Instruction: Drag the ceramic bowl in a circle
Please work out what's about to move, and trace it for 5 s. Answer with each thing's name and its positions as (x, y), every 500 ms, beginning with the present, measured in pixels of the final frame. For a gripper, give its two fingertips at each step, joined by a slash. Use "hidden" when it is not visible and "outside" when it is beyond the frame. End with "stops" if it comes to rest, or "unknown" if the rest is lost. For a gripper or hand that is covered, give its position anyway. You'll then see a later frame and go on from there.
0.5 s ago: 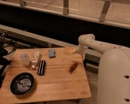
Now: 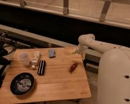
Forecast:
robot's right gripper: (71, 55)/(82, 59) (71, 55)/(82, 59) (71, 55)/(82, 59) (71, 55)/(82, 60) (69, 56)/(81, 61) (69, 57)/(79, 61) (68, 59)/(79, 62) (67, 55)/(78, 58) (67, 51)/(79, 54) (64, 58)/(77, 61) (64, 59)/(77, 62)

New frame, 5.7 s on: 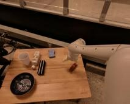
robot's right gripper: (63, 61)/(76, 63) (57, 63)/(70, 63) (44, 70)/(58, 66) (42, 73)/(55, 69) (41, 74)/(55, 70) (41, 74)/(55, 70) (41, 75)/(55, 70) (40, 75)/(54, 71) (39, 76)/(53, 71) (38, 77)/(51, 72) (30, 79)/(44, 73)

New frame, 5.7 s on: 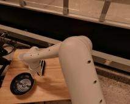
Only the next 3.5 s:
robot's right gripper: (32, 79)/(41, 75) (35, 77)/(39, 75) (27, 81)/(38, 74) (22, 83)/(36, 74) (24, 83)/(37, 75) (26, 84)/(39, 76) (26, 82)/(38, 75) (26, 82)/(37, 75)

